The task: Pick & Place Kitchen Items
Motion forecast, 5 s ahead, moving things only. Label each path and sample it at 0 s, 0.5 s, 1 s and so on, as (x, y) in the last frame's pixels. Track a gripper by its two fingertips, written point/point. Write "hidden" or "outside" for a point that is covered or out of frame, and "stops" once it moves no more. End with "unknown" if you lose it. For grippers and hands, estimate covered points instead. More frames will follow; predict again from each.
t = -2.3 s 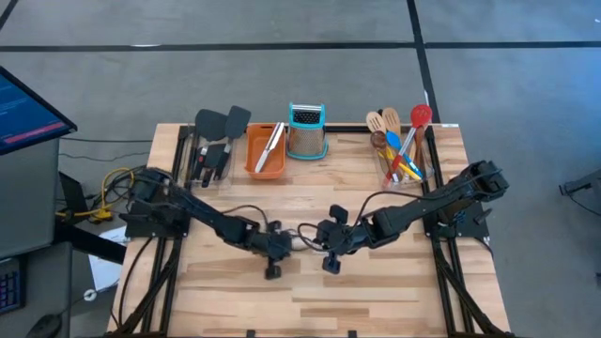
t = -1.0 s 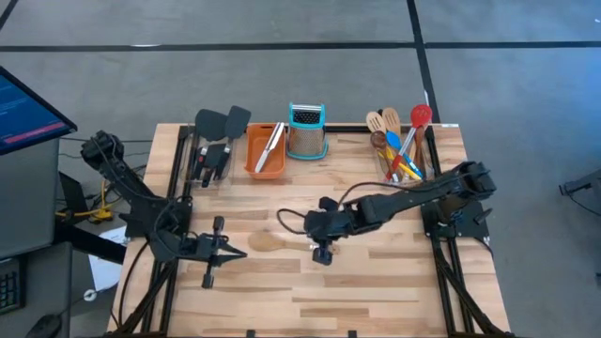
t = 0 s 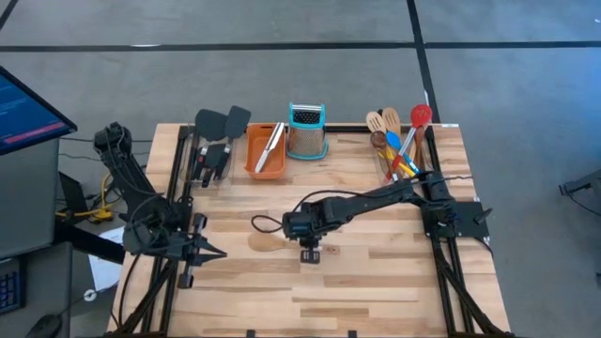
solid wooden spoon: (291, 245) (293, 245) (295, 244) (295, 243) (295, 242) (295, 241) (293, 229) (290, 208) (307, 167) (365, 130) (386, 138)
robot's right gripper: (303, 242)/(303, 240) (306, 248)/(307, 235) (307, 250)/(308, 239) (307, 248)/(307, 239) (307, 245)/(308, 241) (307, 245)/(308, 241) (300, 244)/(300, 240) (301, 219)/(301, 215) (318, 178)/(320, 173) (367, 145)/(371, 142) (388, 151)/(392, 149)

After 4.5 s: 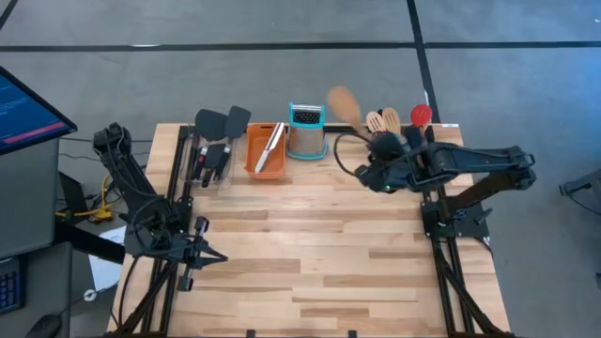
solid wooden spoon: (365, 130) (386, 138) (397, 124) (397, 133) (396, 140) (393, 152) (388, 162) stops
robot's right gripper: (367, 145)/(371, 142) (388, 151)/(392, 149) (401, 139)/(405, 138) (402, 142)/(406, 141) (401, 150)/(405, 149) (394, 155)/(406, 152) (380, 143)/(395, 137) (367, 168)/(377, 159) (359, 187)/(361, 185) (354, 188)/(354, 188) (347, 182)/(347, 182)

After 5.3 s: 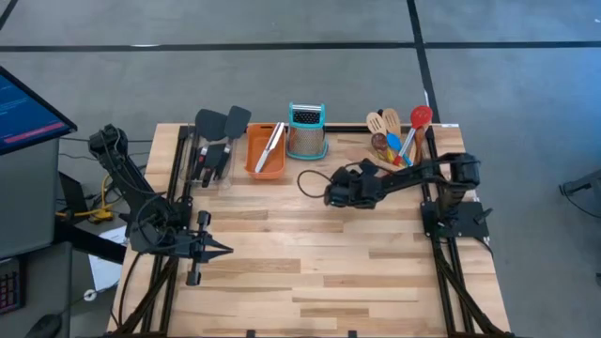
solid wooden spoon: (387, 165) (387, 164) (391, 157) (395, 149) (395, 146) (395, 146) (385, 168) stops
robot's right gripper: (347, 172)/(347, 172) (357, 153)/(357, 153) (371, 145)/(371, 145) (377, 138)/(377, 138) (396, 128)/(396, 128) (404, 127)/(404, 127) (386, 138)/(386, 138) (377, 176)/(377, 176) (365, 183)/(365, 183) (361, 183)/(363, 178) (362, 172)/(368, 163)

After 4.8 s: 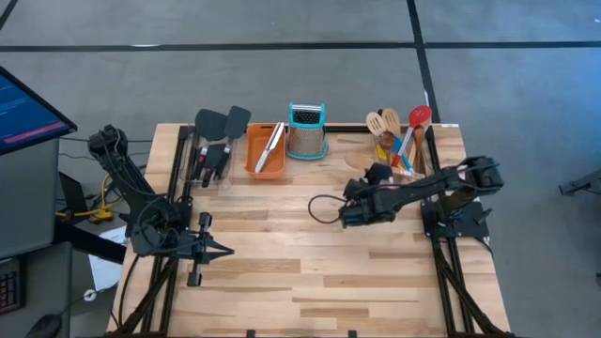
solid wooden spoon: (385, 168) (385, 168) (385, 167) (392, 155) (401, 138) (397, 135) (393, 143) (397, 147) (396, 151) stops
robot's right gripper: (360, 177)/(365, 169) (364, 165)/(371, 156) (362, 158)/(363, 157) (363, 145)/(363, 144) (393, 119)/(393, 119) (393, 115)/(393, 115) (394, 117)/(395, 117) (401, 123)/(401, 123) (400, 126)/(402, 126) (399, 125)/(402, 125) (374, 128)/(374, 128)

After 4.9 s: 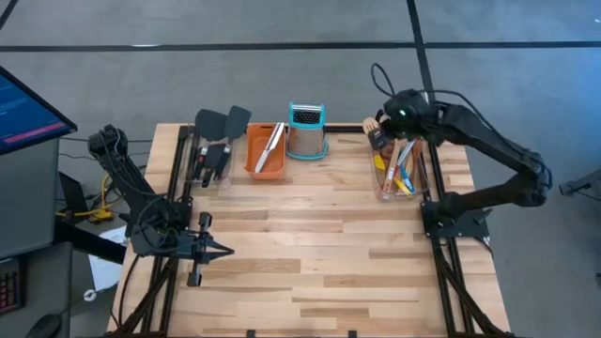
robot's left gripper: (234, 252)/(234, 252) (232, 251)/(232, 251) (241, 243)/(241, 243) (262, 208)/(262, 208) (262, 178)/(262, 178) (243, 164)/(243, 165) (216, 172)/(216, 172) (206, 171)/(206, 171) stops
robot's right gripper: (380, 125)/(381, 125) (361, 152)/(361, 152) (347, 186)/(347, 186) (357, 170)/(357, 170) (384, 153)/(384, 153) (397, 148)/(397, 148) (425, 147)/(425, 147) (442, 149)/(442, 149) (456, 152)/(456, 152) (407, 165)/(407, 165) (382, 189)/(382, 189)

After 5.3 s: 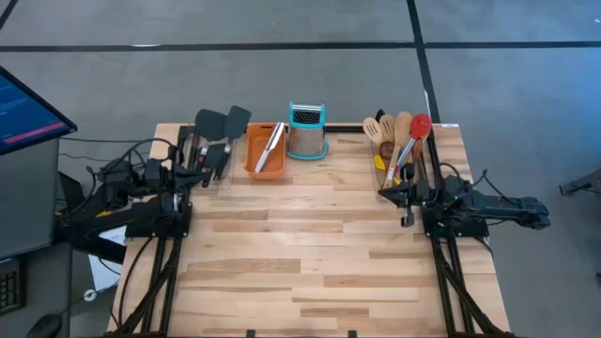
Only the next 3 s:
robot's left gripper: (209, 174)/(209, 174) (228, 184)/(228, 184) (236, 191)/(236, 191) stops

